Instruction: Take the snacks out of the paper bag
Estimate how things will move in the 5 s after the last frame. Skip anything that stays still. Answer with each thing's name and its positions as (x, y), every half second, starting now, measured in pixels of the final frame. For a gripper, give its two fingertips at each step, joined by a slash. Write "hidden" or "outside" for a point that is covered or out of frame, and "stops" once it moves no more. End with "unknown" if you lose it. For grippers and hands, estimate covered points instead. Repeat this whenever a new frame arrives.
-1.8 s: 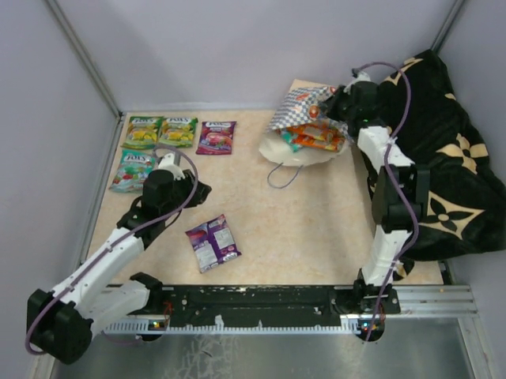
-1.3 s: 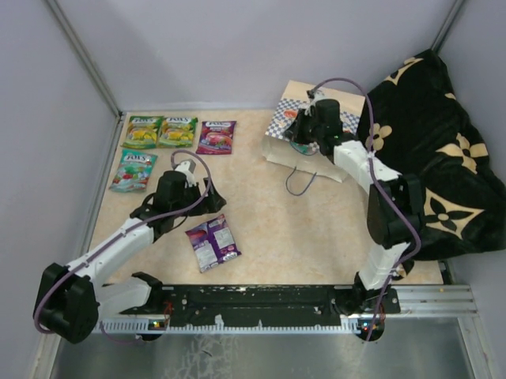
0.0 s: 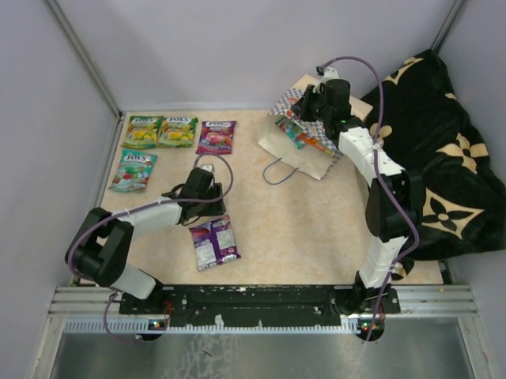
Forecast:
purple candy packet: (214, 243) (214, 243) (214, 246) (218, 228) (226, 203) (230, 204) (231, 203) (227, 195) (220, 180) (212, 177) (210, 176)
robot's left gripper: (213, 211)/(226, 210) (218, 212)/(235, 212) (227, 220)/(232, 220) (228, 215)/(228, 215) (217, 142)/(217, 142) (232, 185)/(251, 200) (227, 168)/(250, 174) (218, 197)/(240, 196) (205, 182)/(226, 174) (196, 180)/(217, 170) (221, 164)/(242, 162)
robot's right gripper: (292, 108)/(293, 108) (290, 112)/(296, 113) (290, 107)/(312, 109) (295, 103)/(317, 105) (287, 109)/(309, 110) (286, 113)/(308, 115) (285, 114)/(308, 115) (285, 116)/(307, 118) (280, 119)/(303, 120) (280, 123)/(304, 123) (260, 149)/(278, 142)

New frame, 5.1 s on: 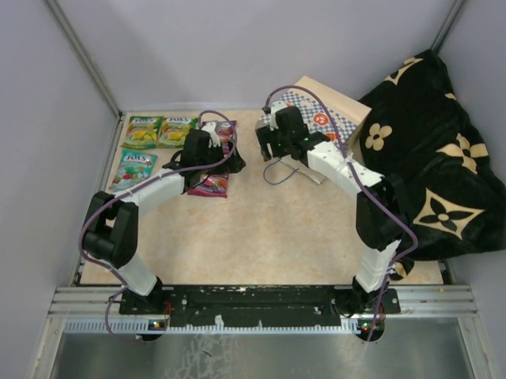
blue checkered paper bag: (312, 130) (314, 132) (315, 135) (315, 137) (314, 136) (314, 135) (313, 134) (310, 137) (303, 143) (307, 139) (313, 135)
teal candy packet: hidden hidden (293, 142) (292, 149) (292, 149) (292, 148) hidden hidden (277, 163) (257, 178) (198, 184)
orange snack packet: hidden hidden (314, 145) (310, 148) (305, 147) hidden hidden hidden (300, 156) (307, 154) (315, 148)
robot's left gripper: (223, 165)/(244, 163) (239, 163)/(257, 165) (276, 153)/(286, 152) (281, 157)/(294, 149) (276, 150)/(290, 139) (279, 150)/(290, 141) (284, 145)/(287, 140) (281, 147)/(281, 147) (266, 165)/(266, 165) (255, 177)/(255, 177) (183, 170)/(183, 170)
robot's right gripper: (262, 153)/(280, 146) (269, 145)/(269, 145) (282, 118)/(282, 117) (280, 116)/(280, 116) (276, 115)/(276, 115) (275, 119)/(275, 119) (264, 128)/(264, 128) (267, 123)/(267, 123) (281, 116)/(282, 117) (291, 110)/(292, 110) (305, 105)/(305, 105)

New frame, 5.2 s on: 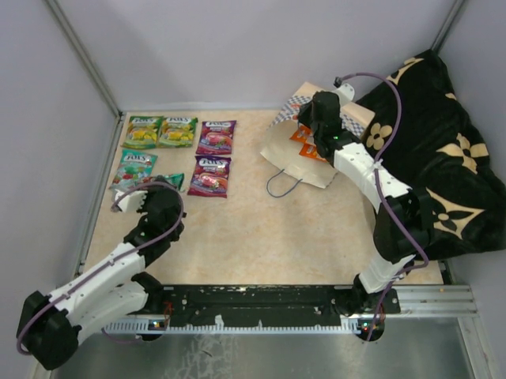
robot's left gripper: (159, 176)/(159, 176) (161, 162)/(161, 162) (163, 168)/(164, 162) (191, 175)/(206, 153) (196, 83)/(221, 73) (126, 152)/(153, 145) (141, 176)/(165, 172) (146, 178)/(169, 173) (150, 177)/(172, 167) (142, 179)/(164, 168) (104, 176)/(125, 162)
robot's right gripper: (303, 107)/(303, 107) (299, 111)/(299, 111) (296, 112)/(297, 113) (294, 114)/(294, 114) (289, 117)/(289, 117) (288, 111)/(288, 111) (285, 118)/(285, 118) (283, 119)/(283, 119) stops

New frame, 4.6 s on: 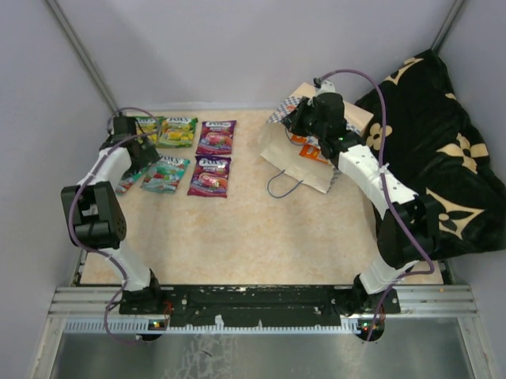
teal candy packet: (127, 171) (127, 171) (126, 171) (126, 171) (126, 171) (126, 171) (128, 169) (129, 167) (130, 167) (134, 168) (138, 172)
robot's left gripper: (131, 175)/(153, 162) (106, 186)/(126, 171) (121, 203)/(133, 182) (129, 201)/(137, 179) (114, 199)/(124, 176) (106, 205)/(113, 191) (111, 196)/(115, 186) (118, 188)/(119, 187) (124, 188)/(124, 188) (133, 186)/(133, 186) (136, 189)/(136, 189)
robot's right gripper: (283, 120)/(283, 120) (281, 121)/(282, 121) (282, 121)/(282, 121) (282, 121)/(282, 121) (282, 122)/(283, 122) (293, 119)/(293, 119) stops

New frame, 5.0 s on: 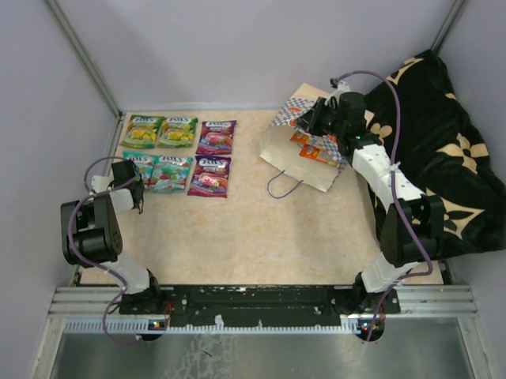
robot's left gripper: (137, 190)/(137, 190) (134, 197)/(137, 181) (138, 184)/(150, 162) (188, 153)/(210, 148) (231, 158)/(241, 174) (248, 165)/(250, 183) (248, 148)/(254, 162) (242, 144)/(253, 156) (240, 147)/(252, 155) (237, 149)/(250, 156) (238, 138)/(252, 145)

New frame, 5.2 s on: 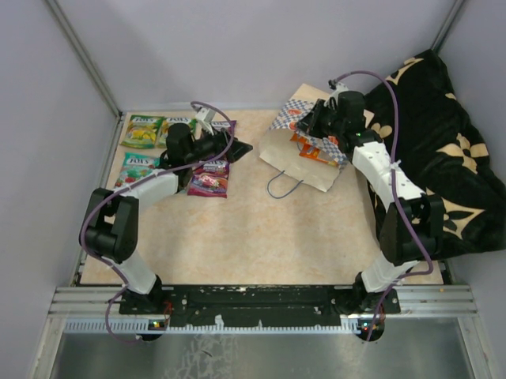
blue checkered paper bag: (313, 137) (313, 137) (312, 137) (313, 137) (314, 137) (315, 137) (317, 138) (317, 135) (311, 127) stops
orange snack packet: (318, 151) (318, 151) (318, 151) (318, 151) (318, 151) (319, 151) (320, 151) (317, 149) (309, 143) stops
robot's left gripper: (238, 140)/(252, 147) (238, 142)/(251, 149) (239, 145)/(252, 151) (242, 148)/(254, 152) (252, 147)/(261, 149) (287, 162)/(300, 162) (295, 163)/(309, 154) (283, 150)/(296, 139) (267, 147)/(281, 139) (269, 156)/(281, 146) (284, 162)/(292, 148)
robot's right gripper: (296, 125)/(297, 125) (296, 126)/(296, 126) (293, 126)/(293, 126) (293, 135)/(293, 135) (295, 133)/(295, 133) (300, 124)/(300, 124) (310, 109)/(310, 109) (300, 117)/(300, 117) (290, 122)/(290, 122) stops

